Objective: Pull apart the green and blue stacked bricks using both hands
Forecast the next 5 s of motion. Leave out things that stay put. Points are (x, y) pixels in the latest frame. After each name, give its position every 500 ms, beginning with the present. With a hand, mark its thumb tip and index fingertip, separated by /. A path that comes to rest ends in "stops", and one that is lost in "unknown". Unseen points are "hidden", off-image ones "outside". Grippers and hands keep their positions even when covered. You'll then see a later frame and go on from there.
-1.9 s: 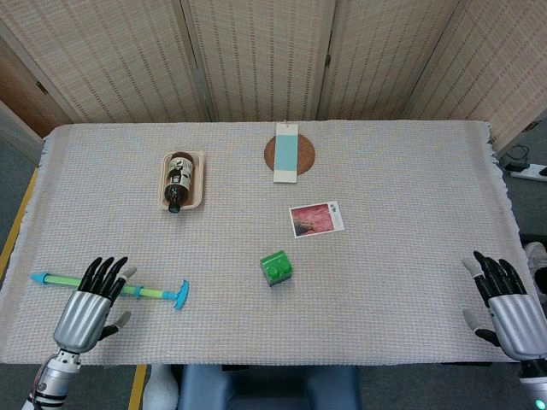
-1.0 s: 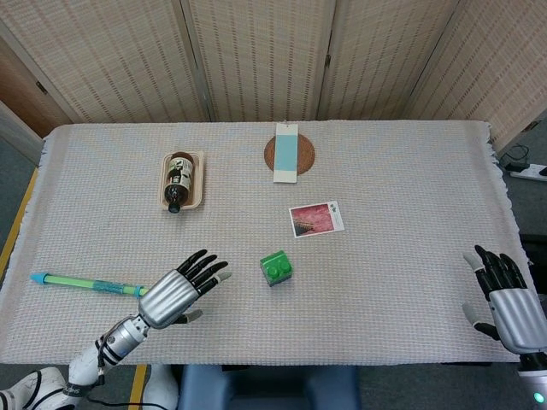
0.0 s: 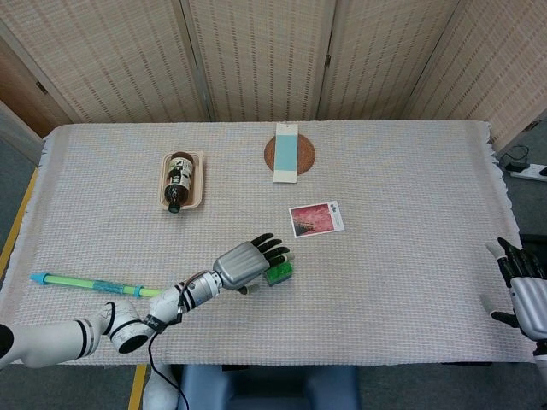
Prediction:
green toy brick: (276, 266) (276, 266) (277, 267) (273, 270) (276, 269) (271, 268) (268, 265) (268, 270) (269, 276) (272, 276) (274, 276)
left robot hand: (258, 288)/(293, 255) (263, 286)/(296, 257) (265, 284)/(296, 260) (262, 284)/(289, 264) (263, 283)/(292, 261) (260, 281)/(285, 258) (259, 278)/(281, 253) (258, 284)/(281, 258) (258, 289)/(282, 264) (261, 290)/(285, 264) (263, 290)/(287, 263)
right robot hand: (482, 296)/(487, 244) (484, 296)/(490, 244) (485, 296)/(491, 244) (485, 296)/(491, 244) (484, 296)/(490, 244) (449, 295)/(448, 245) (386, 285)/(377, 240) (339, 279)/(323, 237) (315, 281)/(294, 241) (301, 282)/(279, 244) (293, 284)/(273, 246)

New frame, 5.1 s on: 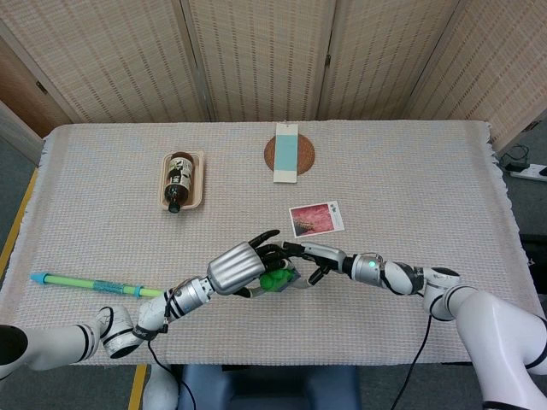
green toy brick: (274, 276) (274, 278) (273, 274) (272, 271) (266, 266) (246, 269) (221, 263) (208, 258) stops
blue toy brick: (284, 277) (282, 277) (281, 271) (282, 270) (290, 267) (321, 261) (355, 264) (370, 264) (360, 262) (355, 263) (356, 265)
left robot hand: (263, 290)/(287, 263) (263, 292)/(288, 266) (263, 288)/(287, 262) (262, 285)/(286, 258) (257, 280)/(281, 254) (239, 284)/(261, 258) (218, 279)/(233, 252) (206, 276)/(219, 247) (201, 275)/(216, 237) (193, 277)/(212, 229) (172, 286)/(192, 233)
right robot hand: (291, 284)/(273, 246) (287, 284)/(273, 252) (286, 280)/(276, 251) (288, 277)/(280, 249) (299, 276)/(289, 248) (331, 275)/(315, 246) (366, 276)/(350, 248) (380, 276)/(365, 249) (381, 277)/(364, 241) (387, 276)/(367, 233) (413, 275)/(398, 229)

